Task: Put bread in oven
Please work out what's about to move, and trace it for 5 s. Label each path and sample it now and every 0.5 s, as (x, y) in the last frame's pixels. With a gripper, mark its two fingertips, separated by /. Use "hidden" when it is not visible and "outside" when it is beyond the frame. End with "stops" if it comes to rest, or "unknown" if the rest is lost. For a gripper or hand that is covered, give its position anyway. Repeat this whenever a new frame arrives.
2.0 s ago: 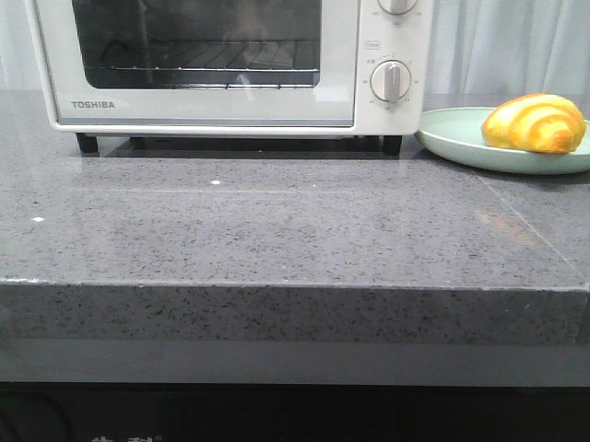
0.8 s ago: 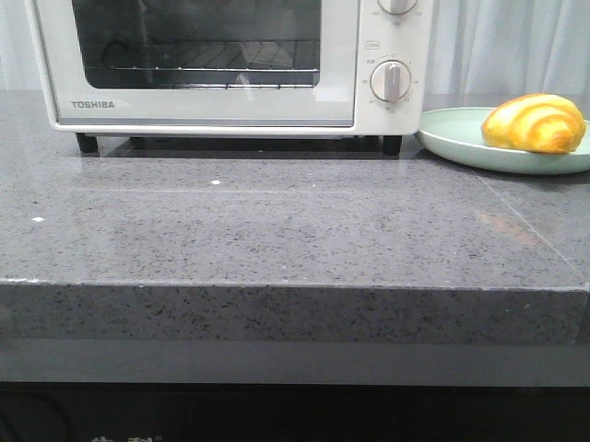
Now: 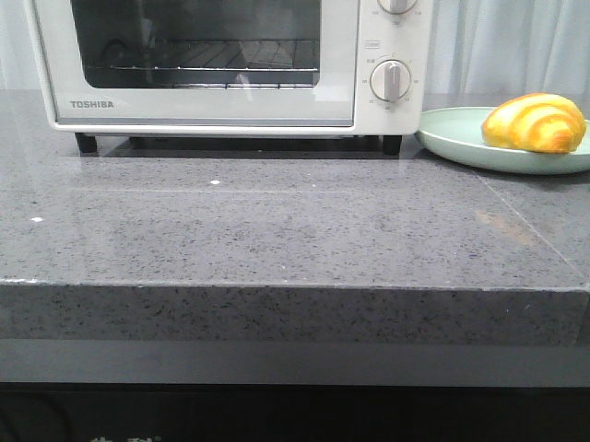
oven door with glass window: (198, 46) (198, 46) (198, 46) (197, 48) (195, 77) (192, 112) (190, 148) (189, 155) stops
robot's left gripper: outside outside outside outside outside (174, 125)/(174, 125) outside outside stops
robot's right gripper: outside outside outside outside outside outside outside outside (554, 55)/outside (536, 82)/(586, 111) (532, 104)/(569, 126)

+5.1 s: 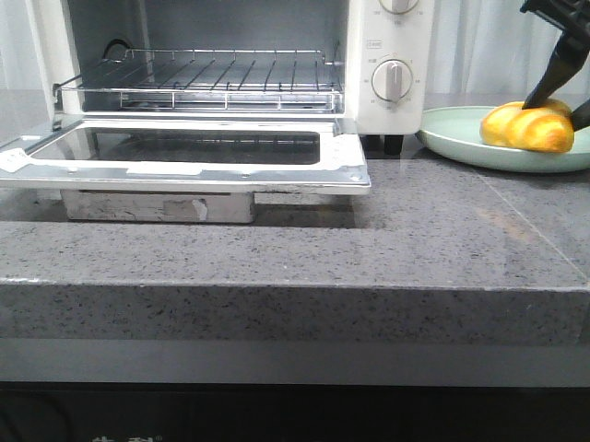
yellow croissant bread: (528, 126) (533, 91) (469, 70) (335, 47) (224, 37) (214, 49) (212, 56) stops
robot's right gripper: (533, 104)/(566, 124) (544, 62)/(576, 84) (550, 29)/(588, 57) (310, 8)/(346, 39) (220, 20)/(250, 43) (217, 15)/(252, 42) outside/(257, 30) outside outside outside outside

